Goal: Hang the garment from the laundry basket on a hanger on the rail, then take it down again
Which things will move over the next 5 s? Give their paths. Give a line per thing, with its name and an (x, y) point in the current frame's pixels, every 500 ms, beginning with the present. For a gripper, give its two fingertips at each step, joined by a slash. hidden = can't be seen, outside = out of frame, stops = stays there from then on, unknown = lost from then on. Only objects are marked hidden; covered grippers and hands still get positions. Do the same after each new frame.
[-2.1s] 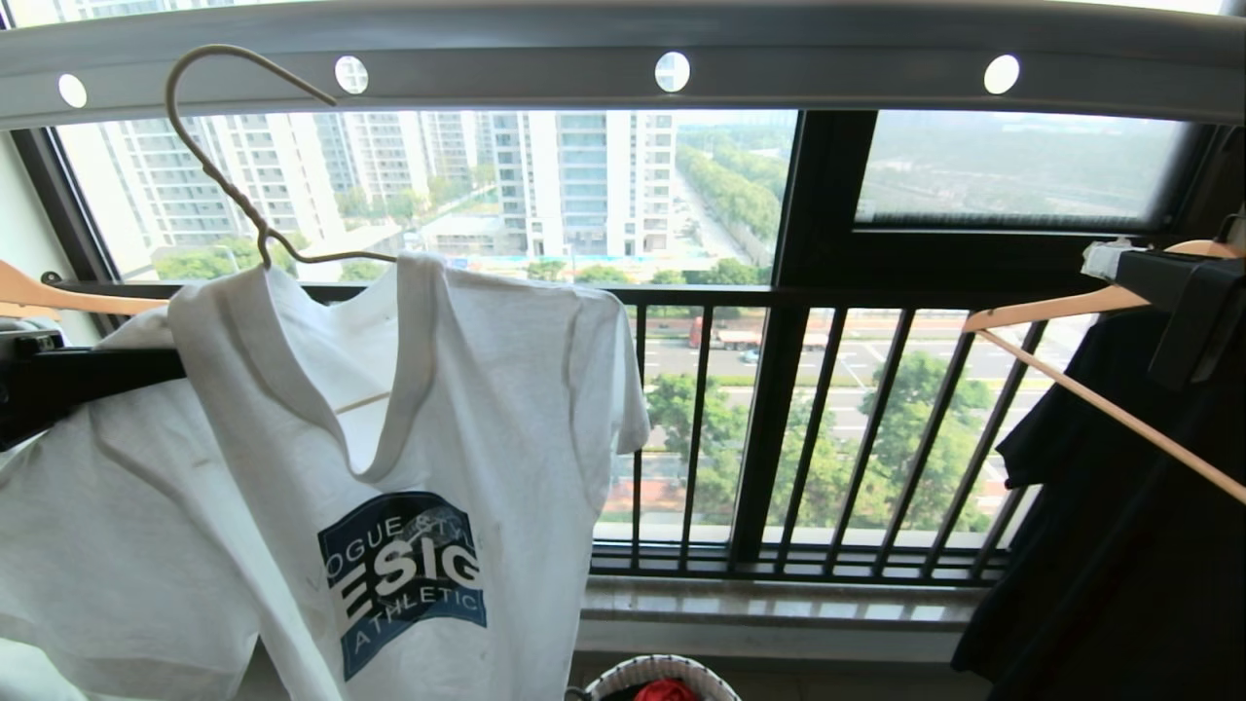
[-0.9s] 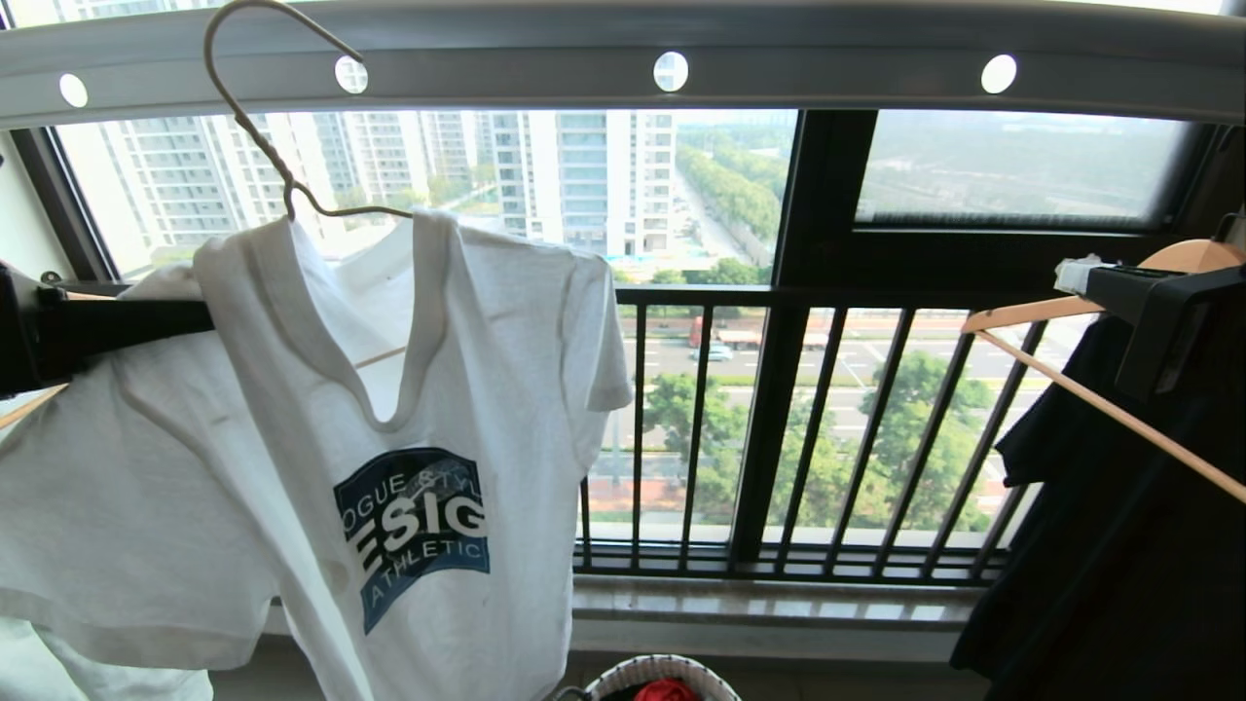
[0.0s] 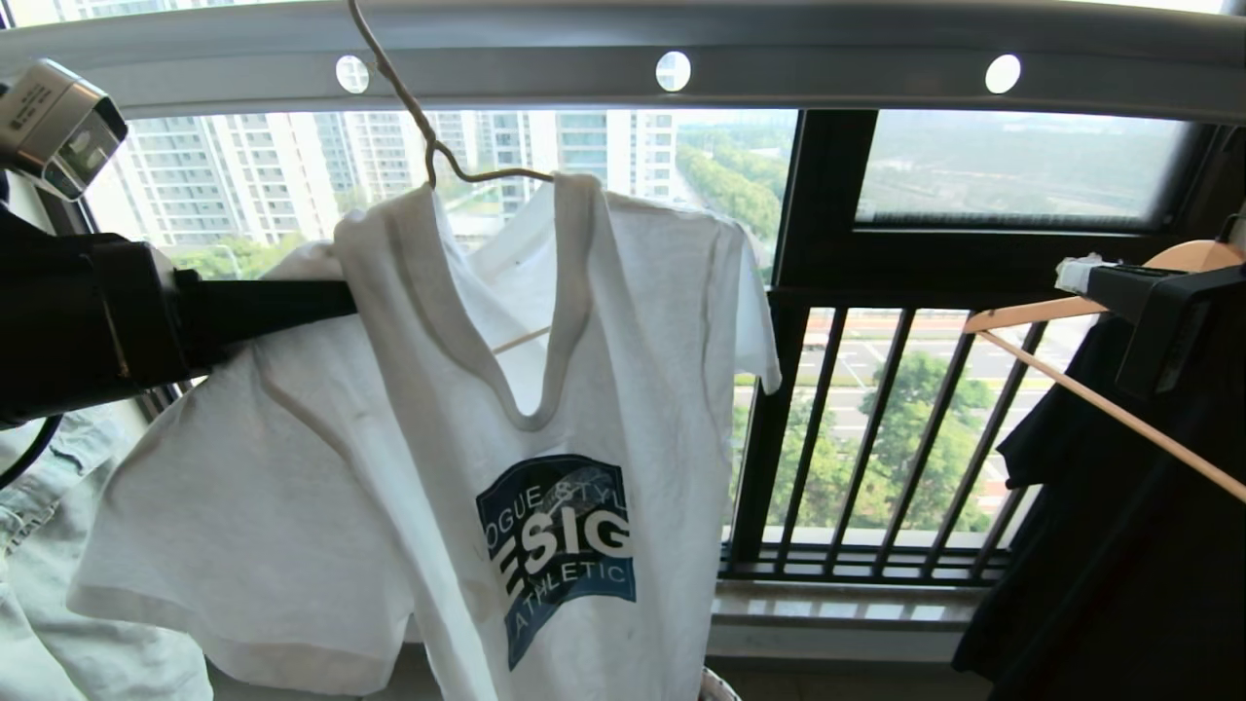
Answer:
white printed T-shirt: (458, 436) (503, 454) (537, 459) (562, 451) (576, 448) (593, 448) (604, 448) (631, 461) (610, 458) (593, 468) (578, 483)
thin wire hanger: (452, 234) (528, 254) (573, 262) (595, 257) (608, 259) (630, 261) (641, 259) (661, 283) (638, 284) (633, 291) (636, 301)
robot's left gripper: (372, 290)/(375, 286) (445, 306)/(452, 304) (495, 306)/(505, 304) (518, 293)/(529, 291) (532, 290)/(544, 288) (550, 291)/(564, 291) (562, 283)/(577, 284) (586, 310)/(600, 313) (575, 313)/(608, 319) (542, 314)/(617, 329) (488, 326)/(583, 350)

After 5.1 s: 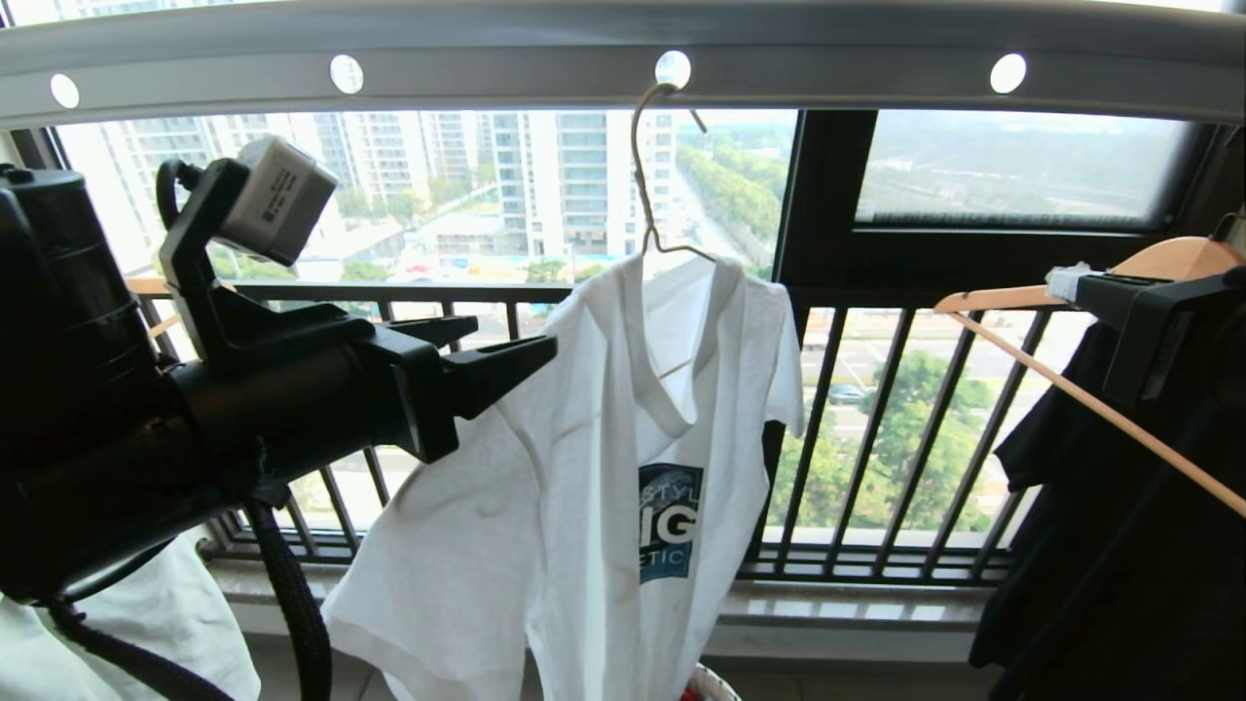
white printed T-shirt: (574, 487) (611, 490) (602, 491) (570, 478) (574, 476) (589, 477) (599, 482) (607, 490) (596, 495) (577, 491) (583, 488)
thin wire hanger: (637, 304) (671, 317) (649, 316) (608, 309) (613, 307) (629, 306) (639, 310) (646, 316) (637, 319) (617, 314) (620, 309)
robot's left gripper: (474, 316)/(555, 334) (419, 356)/(423, 357) (383, 505)/(424, 534) (359, 515)/(436, 568) (260, 526)/(350, 590) (267, 472)/(368, 536) (357, 446)/(438, 513) (372, 472)/(444, 542) (331, 510)/(400, 602) (341, 537)/(404, 646) (405, 507)/(462, 570)

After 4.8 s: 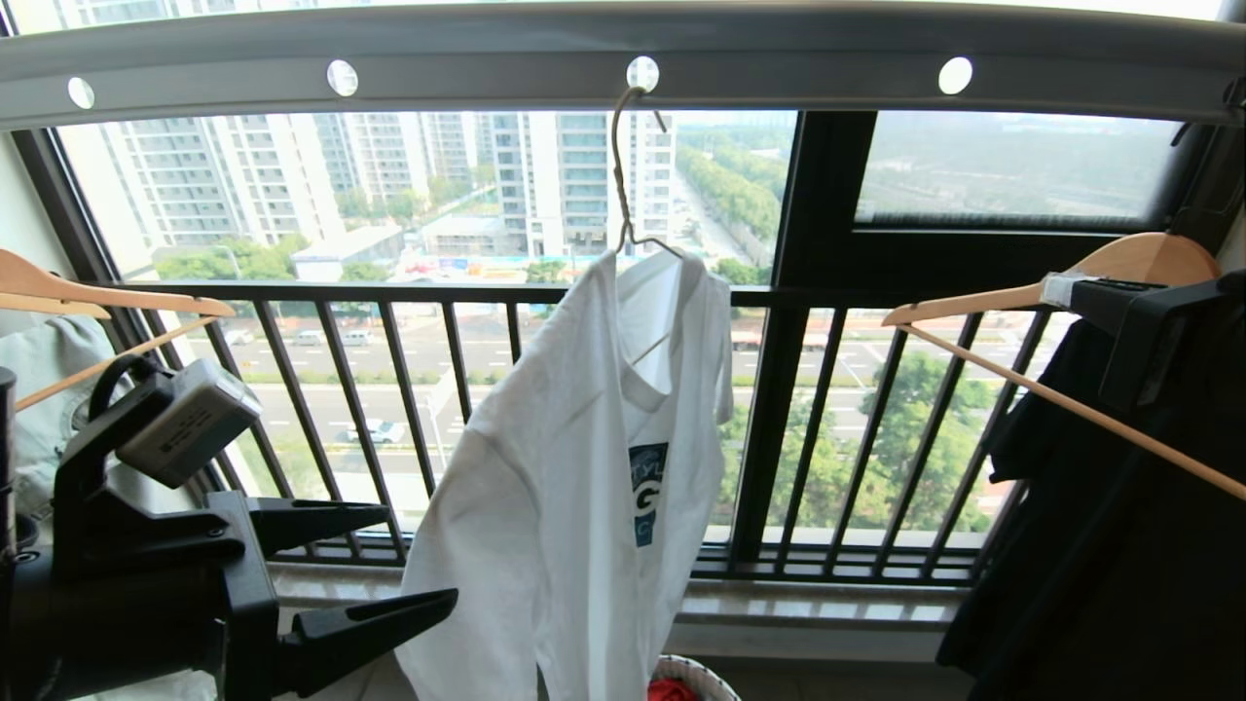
white printed T-shirt: (578, 487) (591, 490) (609, 491) (608, 498) (578, 505) (549, 506) (528, 506) (573, 503) (660, 491) (645, 495) (588, 502)
thin wire hanger: (615, 308) (628, 311) (645, 312) (636, 324) (600, 335) (567, 335) (561, 332) (613, 328) (681, 315) (678, 322) (623, 339)
robot's left gripper: (387, 507)/(455, 590) (432, 532)/(464, 568) (460, 549)/(462, 552) (407, 623)/(409, 626) (363, 696)/(366, 699) outside (328, 684)/outside (222, 643)/outside (147, 588)/(179, 673) (251, 528)/(252, 532) (420, 403)/(453, 429)
robot's right gripper: (1047, 295)/(1050, 295) (1045, 297)/(1047, 296) (1044, 297)/(1047, 297) (1045, 297)/(1048, 296) (1046, 297)/(1049, 296) (1046, 298)/(1048, 298) (1046, 299)/(1049, 298) (1044, 303)/(1047, 302) (1028, 316)/(1030, 316) (960, 345)/(963, 344) (934, 364)/(936, 363)

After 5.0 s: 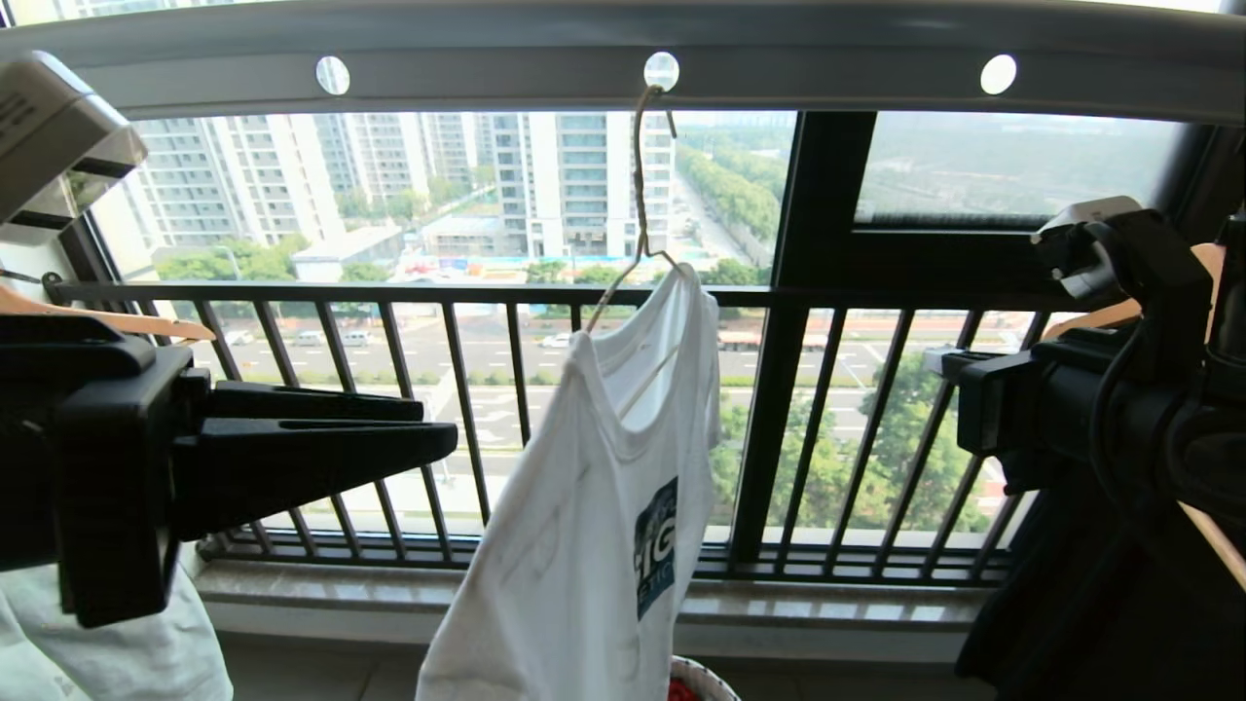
white printed T-shirt: (588, 502) (584, 499) (581, 495) (578, 502) (576, 510) (554, 510) (532, 510) (528, 512) stops
thin wire hanger: (623, 339) (615, 336) (607, 333) (597, 340) (588, 349) (578, 349) (568, 350) (564, 350) stops
robot's left gripper: (420, 403)/(453, 429) (498, 386)/(580, 422) (554, 371)/(624, 391) (577, 397)/(585, 400) (542, 417)/(550, 421) (530, 410)/(538, 413) (516, 398)/(524, 401) (512, 395)/(520, 399) stops
robot's right gripper: (934, 364)/(936, 363) (931, 367)/(933, 366) (932, 366)/(935, 366) (932, 366)/(934, 366) (882, 349)/(884, 348) (797, 364)/(799, 364) (790, 357)/(814, 334) (762, 369)/(796, 324) (780, 407)/(793, 355) (760, 414)/(770, 361) (735, 423)/(744, 368)

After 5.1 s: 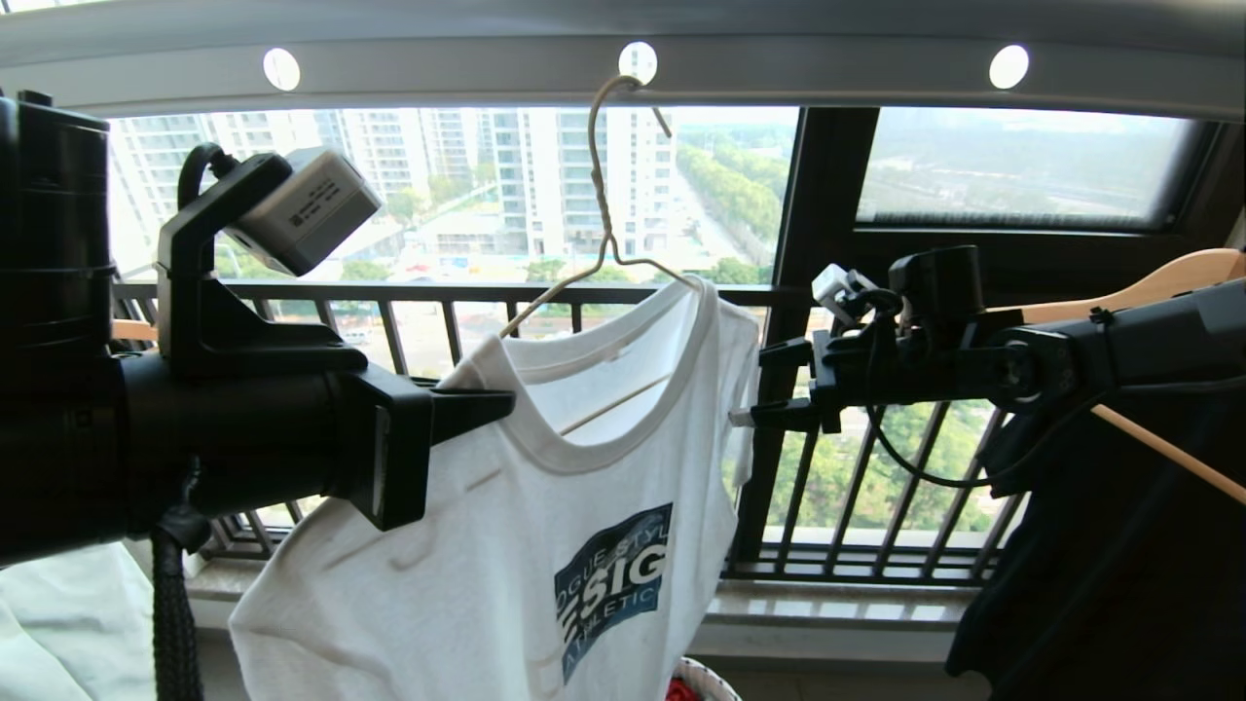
white printed T-shirt: (522, 514) (527, 514) (532, 514) (538, 514) (542, 514) (546, 514) (563, 510) (570, 506) (588, 493) (621, 480) (598, 493)
thin wire hanger: (557, 350) (561, 350) (565, 350) (569, 350) (572, 350) (575, 350) (584, 348) (591, 339) (619, 322) (645, 314) (625, 325)
robot's left gripper: (508, 392)/(516, 395) (508, 392)/(516, 395) (511, 393)/(519, 396) (513, 393)/(521, 396) (513, 393)/(521, 396) (520, 399)/(528, 402) (531, 409)/(539, 412) (503, 396)/(560, 422) (428, 401)/(518, 437) (247, 450)/(298, 480) (23, 506)/(27, 507)
robot's right gripper: (733, 417)/(742, 364) (728, 400)/(731, 384) (750, 392)/(750, 391) (773, 404)/(773, 403) (772, 408)/(780, 393) (794, 415)/(812, 378) (870, 399)/(880, 369) (933, 399)/(933, 398) (976, 437)/(975, 436) (1022, 488)/(1022, 487) outside

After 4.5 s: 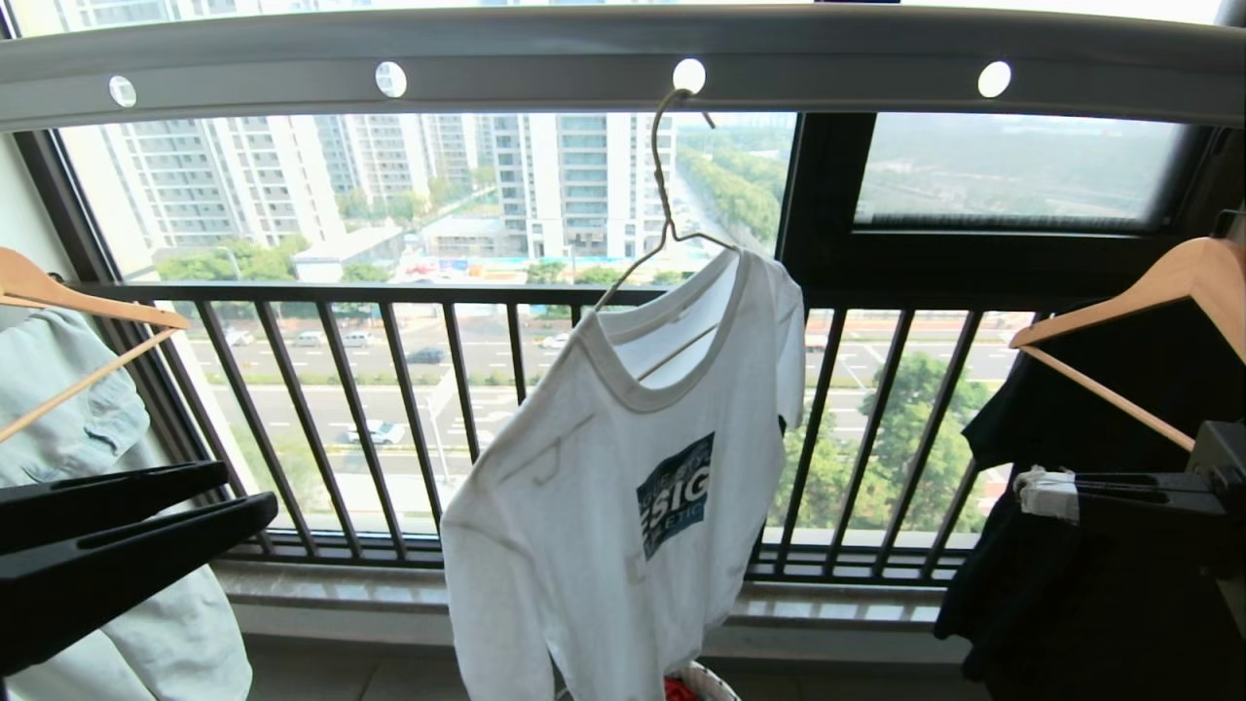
white printed T-shirt: (623, 479) (596, 494) (571, 506) (565, 505) (575, 499) (601, 489) (614, 489) (604, 495) (582, 501) (569, 504) (586, 496)
thin wire hanger: (646, 313) (623, 326) (602, 337) (591, 335) (601, 327) (626, 320) (638, 319) (628, 323) (608, 330) (594, 333) (608, 326)
robot's left gripper: (234, 461)/(281, 492) (7, 508)/(11, 509) outside outside outside stops
robot's right gripper: (1029, 490)/(1029, 488) outside outside outside outside outside outside stops

